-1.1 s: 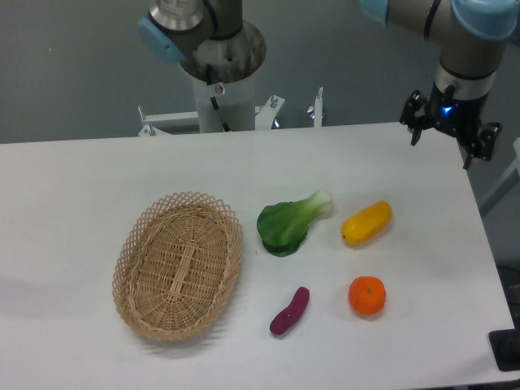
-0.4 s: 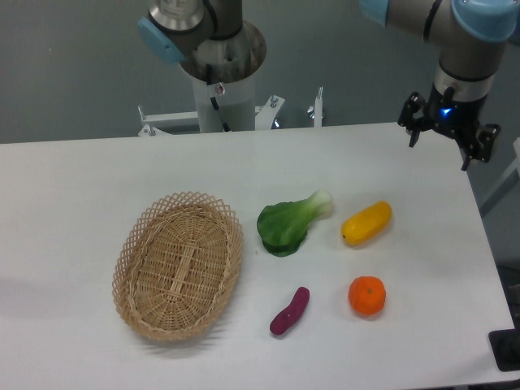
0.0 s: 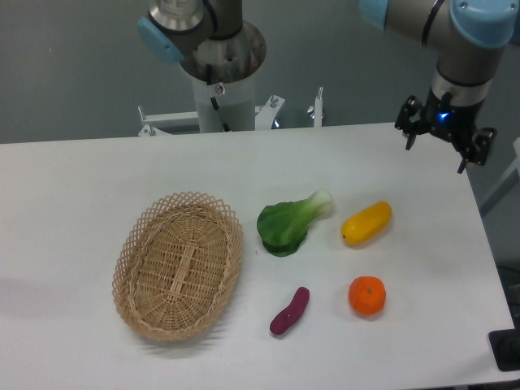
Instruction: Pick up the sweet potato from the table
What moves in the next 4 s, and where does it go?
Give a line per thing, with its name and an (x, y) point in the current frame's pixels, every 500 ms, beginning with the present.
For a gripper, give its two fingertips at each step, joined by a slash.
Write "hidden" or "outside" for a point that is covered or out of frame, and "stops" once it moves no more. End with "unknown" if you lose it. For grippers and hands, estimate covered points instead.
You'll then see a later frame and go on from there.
purple sweet potato: (290, 312) (290, 312) (290, 312) (290, 312) (290, 312) (290, 312) (290, 313) (315, 283) (335, 259)
gripper: (459, 169)/(411, 148) (429, 198)/(382, 181) (388, 261)/(342, 246) (335, 298)/(294, 277) (311, 319)/(273, 296) (305, 324)/(269, 303) (299, 319)/(286, 311) (308, 319)/(296, 312) (353, 247)/(340, 238)

